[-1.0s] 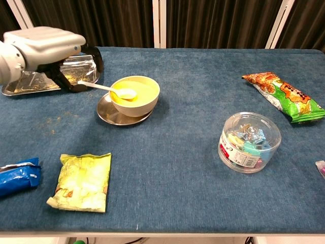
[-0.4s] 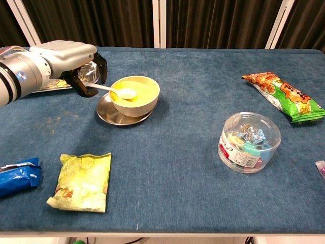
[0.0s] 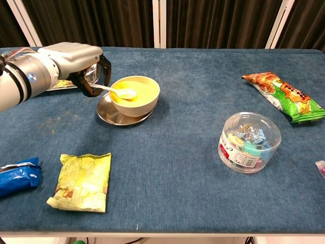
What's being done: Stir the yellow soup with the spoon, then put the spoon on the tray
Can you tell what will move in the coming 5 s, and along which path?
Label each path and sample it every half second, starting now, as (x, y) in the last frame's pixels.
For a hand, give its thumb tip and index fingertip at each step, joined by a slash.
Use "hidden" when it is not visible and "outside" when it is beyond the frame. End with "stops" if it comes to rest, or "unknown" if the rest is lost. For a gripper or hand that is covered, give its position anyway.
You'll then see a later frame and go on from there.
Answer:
white plastic spoon: (110, 89) (110, 90) (109, 88) (108, 79) (112, 75) (117, 81) (118, 85) (114, 79) (108, 69) (117, 85) (120, 86)
five-fingered robot hand: (101, 91)/(106, 85) (102, 91)/(106, 87) (98, 88)/(103, 83) (98, 75)/(104, 70) (102, 70)/(109, 66) (108, 80)/(115, 75) (110, 86)/(116, 80) (105, 77)/(111, 72) (100, 65)/(107, 60) (108, 84)/(114, 79) (113, 87)/(118, 81)

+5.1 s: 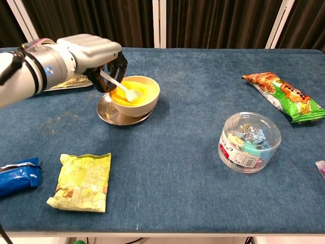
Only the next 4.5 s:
white plastic spoon: (120, 86) (114, 74) (112, 67) (116, 67) (119, 62) (110, 60) (103, 57) (85, 51) (51, 65) (49, 81)
five-fingered robot hand: (113, 87)/(118, 81) (106, 74)/(111, 69) (104, 66)/(110, 60) (109, 66)/(116, 61) (111, 61)/(118, 56) (102, 60)/(110, 55) (95, 57)/(102, 52) (75, 52)/(81, 45) (38, 64)/(40, 55) (21, 67)/(23, 50)

